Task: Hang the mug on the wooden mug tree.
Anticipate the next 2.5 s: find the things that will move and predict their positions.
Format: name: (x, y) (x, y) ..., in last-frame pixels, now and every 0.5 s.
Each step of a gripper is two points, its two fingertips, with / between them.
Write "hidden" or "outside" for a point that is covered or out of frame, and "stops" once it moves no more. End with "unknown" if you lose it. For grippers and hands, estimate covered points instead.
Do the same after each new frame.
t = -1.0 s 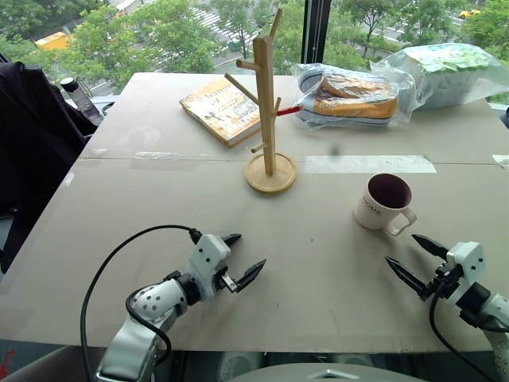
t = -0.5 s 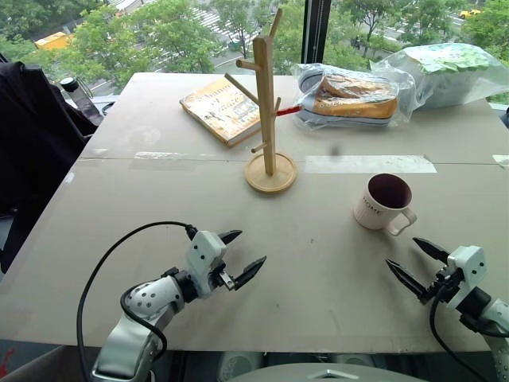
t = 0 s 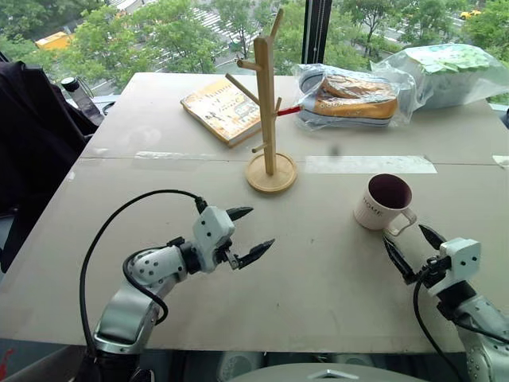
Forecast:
pink mug with dark interior: (383, 203) (383, 201) (377, 214) (355, 166) (311, 136) (283, 140)
left gripper: (253, 208)/(274, 240) (280, 204)/(292, 246) (285, 205)/(297, 248) (266, 183)/(293, 213) (224, 166)/(262, 186) (213, 168)/(254, 186)
right gripper: (383, 236)/(418, 224) (380, 223)/(412, 220) (396, 222)/(402, 220) (379, 161)/(382, 150) (328, 114)/(328, 107) (292, 114)/(293, 98)

